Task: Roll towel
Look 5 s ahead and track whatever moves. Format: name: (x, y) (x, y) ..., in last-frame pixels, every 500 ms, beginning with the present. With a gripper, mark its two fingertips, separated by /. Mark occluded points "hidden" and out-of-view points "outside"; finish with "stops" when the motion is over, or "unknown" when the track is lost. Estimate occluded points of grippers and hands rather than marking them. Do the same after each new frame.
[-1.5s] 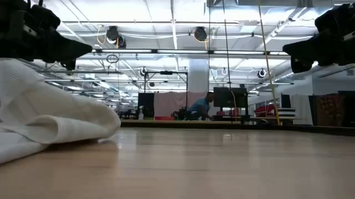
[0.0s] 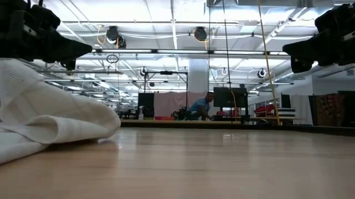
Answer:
robot's left gripper: (90, 50)/(90, 49) (90, 50)/(90, 49) (90, 50)/(90, 49) (90, 50)/(90, 49) (90, 50)/(90, 49) (90, 50)/(90, 49) (90, 49)/(90, 49) (90, 49)/(90, 49) (91, 50)/(90, 49) (92, 30)/(91, 29) outside
robot's right gripper: (284, 48)/(284, 48) (284, 48)/(284, 48) (284, 48)/(284, 48) (284, 48)/(284, 48) (284, 48)/(284, 48) (284, 48)/(284, 48) (284, 43)/(284, 43) outside outside outside (259, 3)/(259, 3)

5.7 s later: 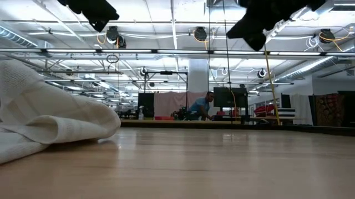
white kitchen towel: (43, 113) (43, 113) (43, 113) (44, 116) (47, 119) (58, 116) (77, 115) (85, 115) (94, 115) (103, 116) (105, 115)
robot's left gripper: (117, 17)/(114, 12) (112, 23)/(109, 17) (73, 64)/(65, 55) (42, 119)/(9, 114) (47, 120)/(46, 120) (74, 73)/(73, 73) (129, 52)/(129, 52) (147, 36)/(147, 36) (155, 27)/(155, 27) (152, 35)/(152, 35) (154, 37)/(154, 36)
robot's right gripper: (225, 36)/(225, 36) (179, 55)/(179, 55) (164, 69)/(164, 69) (182, 88)/(182, 88) (220, 113)/(220, 113) (221, 104)/(221, 104) (164, 70)/(164, 70) (161, 65)/(170, 70) (159, 51)/(161, 52) (168, 57)/(168, 57) (164, 80)/(174, 82)

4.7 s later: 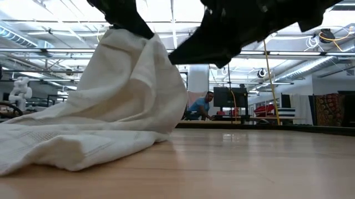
white kitchen towel: (103, 116) (105, 115) (105, 116) (105, 116) (105, 116) (108, 113) (111, 110) (108, 110) (117, 114) (147, 121) (176, 128)
robot's left gripper: (153, 36)/(153, 36) (155, 35)/(155, 35) (151, 39)/(151, 39) (151, 39)/(151, 39) (152, 38)/(152, 37) (159, 29)/(159, 29) (157, 33)/(157, 32) (156, 29)/(156, 28) (162, 40)/(157, 34) (175, 68)/(176, 70) (165, 68)/(165, 68)
robot's right gripper: (169, 59)/(171, 62) (153, 73)/(165, 77) (159, 70)/(160, 70) (167, 58)/(167, 58) (162, 73)/(170, 78) (147, 87)/(158, 91) (166, 66)/(166, 66) (186, 55)/(186, 55) (200, 53)/(200, 53) (214, 58)/(214, 58) (225, 69)/(225, 69)

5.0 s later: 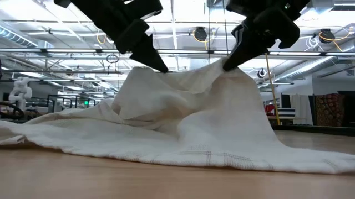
white kitchen towel: (176, 128) (179, 130) (178, 129) (178, 129) (179, 129) (180, 128) (174, 126) (171, 122) (171, 120) (173, 118) (175, 118)
robot's left gripper: (165, 68)/(165, 68) (126, 80)/(123, 81) (126, 66)/(120, 71) (134, 64)/(116, 66) (120, 87)/(97, 91) (121, 91)/(121, 92) (151, 52)/(151, 52) (167, 38)/(167, 38) (171, 34)/(171, 34) (175, 30)/(175, 30) (186, 29)/(186, 29)
robot's right gripper: (225, 69)/(225, 69) (233, 76)/(233, 76) (233, 76)/(233, 76) (233, 76)/(233, 76) (233, 76)/(233, 76) (232, 76)/(232, 76) (241, 78)/(242, 78) (211, 46)/(217, 48) (204, 44)/(208, 44) (196, 46)/(201, 46) (195, 61)/(195, 61)

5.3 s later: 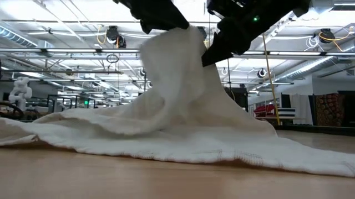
white kitchen towel: (177, 123) (181, 127) (183, 130) (185, 131) (185, 132) (186, 133) (167, 130) (160, 125) (159, 122) (158, 122) (156, 123)
robot's left gripper: (185, 28)/(186, 23) (156, 69)/(160, 67) (137, 78)/(133, 73) (78, 99)/(62, 103) (51, 114)/(35, 123) (52, 127)/(50, 129) (94, 68)/(94, 68) (137, 39)/(137, 39) (142, 46)/(142, 46) (146, 44)/(146, 45) (147, 47)/(147, 47)
robot's right gripper: (198, 66)/(198, 66) (207, 77)/(207, 77) (207, 77)/(207, 77) (215, 84)/(215, 84) (217, 86)/(217, 86) (221, 89)/(221, 89) (243, 96)/(243, 95) (252, 94)/(248, 92) (295, 93)/(275, 95) (287, 137)/(271, 132) (263, 117)/(263, 117)

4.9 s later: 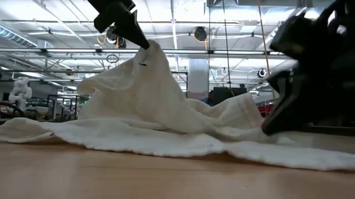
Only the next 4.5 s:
white kitchen towel: (153, 123) (166, 124) (174, 123) (174, 124) (175, 125) (177, 126) (179, 127) (181, 128) (176, 125) (167, 120)
robot's left gripper: (148, 45)/(148, 45) (150, 53)/(150, 53) (128, 87)/(118, 88) (102, 85)/(93, 88) (116, 103)/(112, 106) (114, 111)/(112, 115) (117, 123)/(116, 124) (126, 113)/(126, 115) (128, 112)/(128, 112) (135, 61)/(135, 61)
robot's right gripper: (263, 129)/(262, 129) (262, 80)/(262, 80) (253, 61)/(253, 61) (245, 65)/(245, 65) (243, 69)/(243, 69) (244, 70)/(244, 70) (244, 71)/(244, 71) (244, 73)/(244, 73) (244, 73)/(244, 73) (247, 76)/(247, 76)

